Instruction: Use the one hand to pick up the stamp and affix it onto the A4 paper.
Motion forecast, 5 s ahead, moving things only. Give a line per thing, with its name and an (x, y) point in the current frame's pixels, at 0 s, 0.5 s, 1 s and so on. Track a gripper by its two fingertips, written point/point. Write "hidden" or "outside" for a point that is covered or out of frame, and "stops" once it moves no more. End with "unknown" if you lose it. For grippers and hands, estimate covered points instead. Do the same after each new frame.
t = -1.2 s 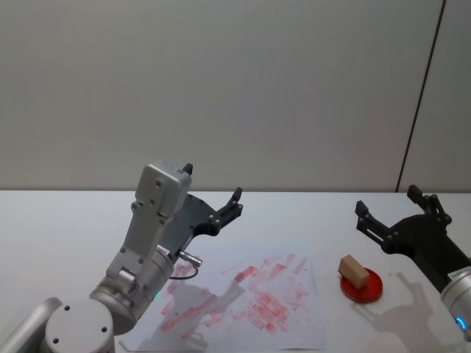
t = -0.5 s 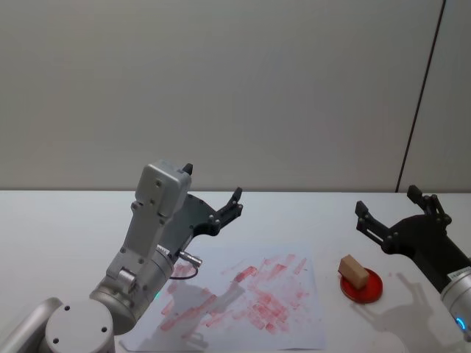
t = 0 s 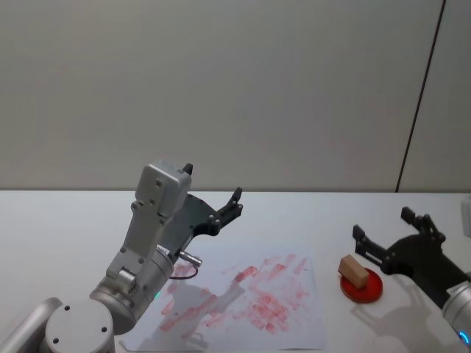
wooden block stamp: (354, 271) (354, 271) (354, 271) (354, 271) (354, 271) (341, 258) (312, 263) (292, 287) (289, 299) (288, 309) (289, 297)
right gripper: (356, 227)/(405, 210) (349, 249)/(394, 229) (341, 270)/(383, 249) (344, 270)/(371, 256) (346, 270)/(359, 263) (334, 259)/(347, 250) (306, 265)/(318, 255) (286, 287)/(298, 277) (282, 300)/(293, 289) (282, 310)/(292, 298) (283, 299)/(294, 287)

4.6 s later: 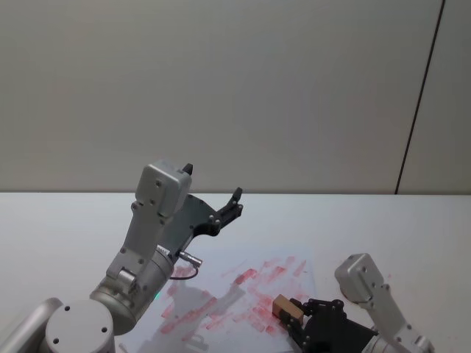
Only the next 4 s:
wooden block stamp: (288, 310) (290, 293) (303, 269) (332, 248) (349, 253) (355, 260) (360, 267) (360, 269) (359, 271)
right gripper: (282, 312)/(292, 300) (284, 296)/(295, 284) (297, 271)/(309, 260) (326, 250)/(339, 241) (344, 253)/(357, 245) (349, 260)/(362, 251) (354, 266)/(366, 258) (347, 263)/(372, 248) (340, 260)/(378, 238)

